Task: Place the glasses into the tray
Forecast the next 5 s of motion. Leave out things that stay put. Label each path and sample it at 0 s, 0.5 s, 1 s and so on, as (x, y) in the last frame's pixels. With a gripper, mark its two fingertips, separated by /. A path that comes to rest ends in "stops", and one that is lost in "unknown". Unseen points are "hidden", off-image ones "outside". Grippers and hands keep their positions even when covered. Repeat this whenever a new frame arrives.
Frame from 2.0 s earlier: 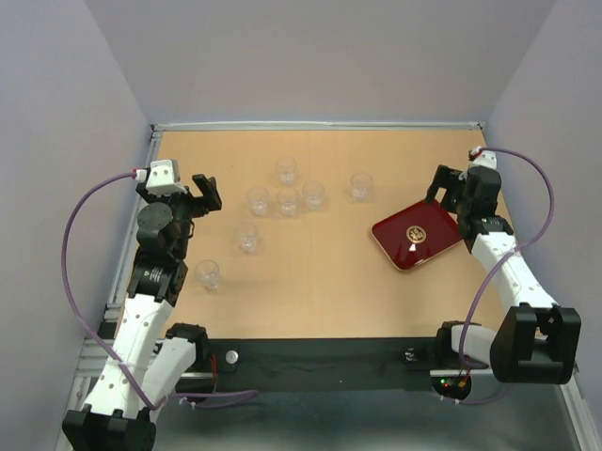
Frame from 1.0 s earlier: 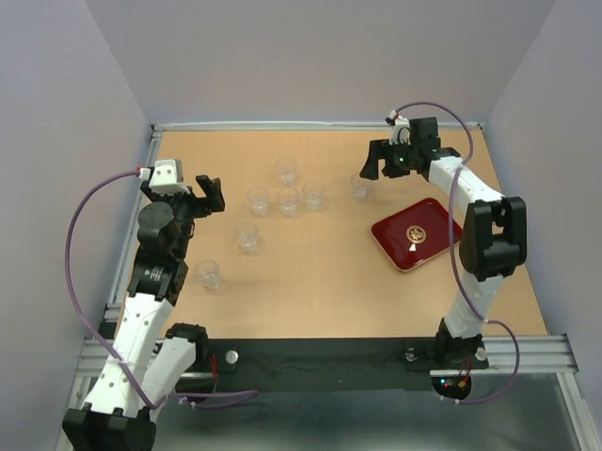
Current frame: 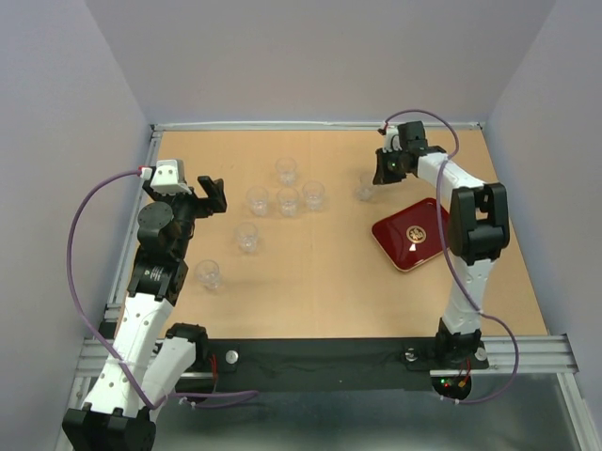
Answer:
clear glass: (367, 185) (381, 179) (408, 188) (425, 199) (429, 205) (431, 203) stops
robot's left gripper: (185, 181)/(220, 179) (184, 181)/(219, 179) (185, 181)/(220, 179) (186, 181)/(220, 179) (185, 181)/(220, 179) (186, 181)/(220, 179) (200, 179)/(234, 181) (227, 185)/(255, 190) (235, 199)/(258, 198) (235, 191)/(252, 187) (244, 197)/(253, 196)
robot's right gripper: (376, 183)/(376, 183) (389, 174)/(390, 174) (420, 183)/(421, 183) (435, 197)/(436, 197) (439, 202)/(439, 202) (438, 196)/(452, 195) (436, 184)/(466, 181) (420, 198)/(446, 192) (416, 196)/(441, 186) stops

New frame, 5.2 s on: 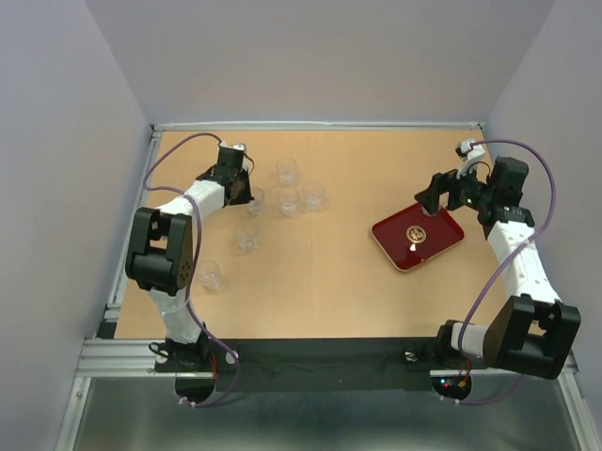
clear glass: (254, 200) (258, 182) (302, 183) (363, 200) (389, 222) (387, 226) stops
robot's left gripper: (245, 199)/(245, 199) (234, 167)/(234, 167) (294, 184)/(295, 184) (362, 200)/(363, 200) (384, 219)/(385, 219) (379, 224)/(380, 224) (371, 216)/(386, 222) (365, 186)/(385, 194) (304, 184)/(330, 188) (262, 180)/(284, 173) (266, 194)/(284, 187)
robot's right gripper: (416, 195)/(440, 184) (415, 195)/(440, 183) (405, 207)/(424, 190) (422, 198)/(447, 188) (429, 196)/(456, 188) stops

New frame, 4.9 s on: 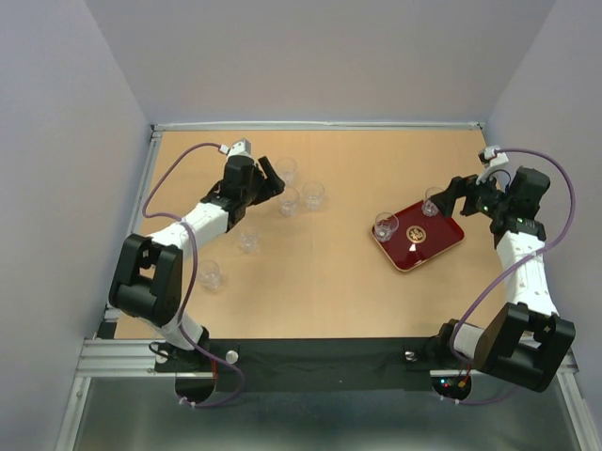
clear glass: (288, 201) (288, 201) (282, 199) (288, 211) (326, 231) (351, 232) hidden hidden (368, 230) (390, 218) (422, 215)
robot's left gripper: (264, 191)/(283, 183) (270, 198)/(283, 194) (273, 199)/(273, 199) (271, 204)/(271, 204) (317, 229)/(318, 229) (345, 229)/(346, 229) (346, 233)/(346, 233) (349, 234)/(350, 234) (345, 233)/(359, 231) (334, 232)/(356, 231) (270, 200)/(303, 205)
robot's right gripper: (432, 196)/(458, 188) (433, 196)/(459, 188) (433, 196)/(459, 188) (422, 204)/(442, 191) (381, 207)/(398, 185) (353, 235)/(371, 212) (358, 232)/(372, 217) (363, 226)/(365, 225) (367, 224)/(368, 223) (390, 211)/(390, 211) (440, 209)/(440, 209)

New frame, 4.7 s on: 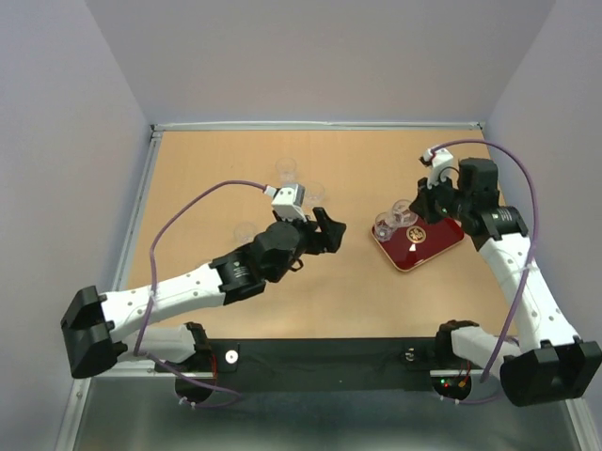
clear glass: (403, 213) (435, 216) (449, 218) stops
robot's left gripper: (317, 222)/(343, 224) (254, 199)/(289, 206) (236, 205)/(272, 212) (233, 207)/(269, 214) (233, 207)/(269, 214) (231, 207)/(267, 214) (224, 205)/(261, 208) (226, 218)/(258, 211) (217, 255)/(240, 233) (210, 262)/(228, 241) (213, 265)/(227, 249)
robot's right gripper: (411, 206)/(411, 206) (456, 212)/(456, 212) (464, 216)/(464, 216) (461, 215)/(461, 215) (457, 215)/(463, 216) (459, 201)/(474, 203) (446, 203)/(462, 202) stops

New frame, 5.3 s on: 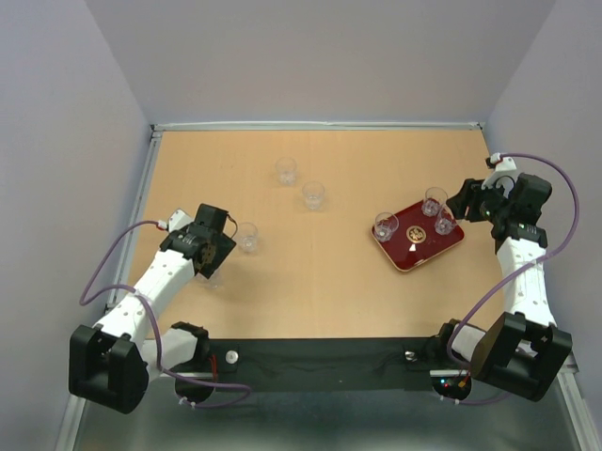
clear glass: (208, 274) (213, 274) (224, 269) (262, 254) (333, 251) (384, 236) (405, 220) (409, 215) hidden hidden hidden
robot's left gripper: (213, 266)/(227, 249) (220, 264)/(222, 262) (229, 261)/(230, 259) (260, 249)/(262, 248) (336, 257)/(337, 259) (388, 237)/(389, 239) (415, 221)/(415, 223) (416, 219)/(417, 220) (411, 220)/(412, 222) (408, 222)/(408, 224) (407, 217)/(410, 226)
robot's right gripper: (447, 200)/(464, 198) (448, 200)/(464, 199) (448, 200)/(464, 199) (449, 200)/(465, 199) (445, 200)/(461, 198) (452, 201)/(470, 200) (456, 201)/(476, 201) stops

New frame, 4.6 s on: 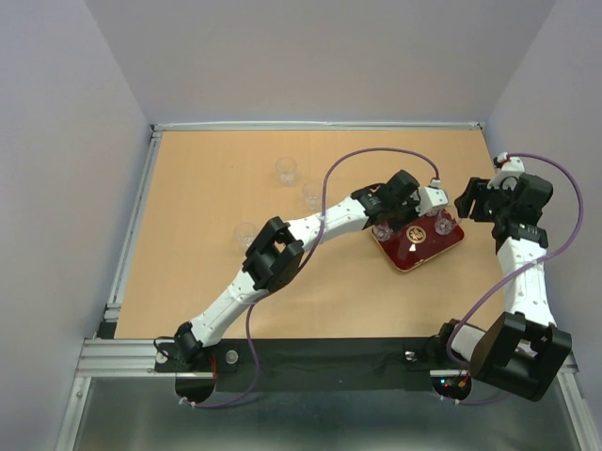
clear glass: (313, 195) (313, 195) (313, 195) hidden (313, 195) (313, 195) (313, 195) (315, 195) (323, 194) (348, 195) (414, 208)
robot's left gripper: (407, 222)/(408, 225) (407, 216)/(411, 226) (413, 197)/(422, 215) (378, 189)/(391, 207) (281, 189)/(308, 207) (231, 206)/(263, 217) (224, 203)/(257, 213) stops
robot's right gripper: (456, 200)/(476, 201) (456, 200)/(476, 201) (456, 199)/(476, 199) (439, 203)/(458, 198) (408, 207)/(424, 196) (322, 194)/(337, 181) (315, 187)/(331, 179) (322, 188)/(328, 185) (325, 188)/(325, 188) (348, 185)/(348, 185) (434, 198)/(434, 198)

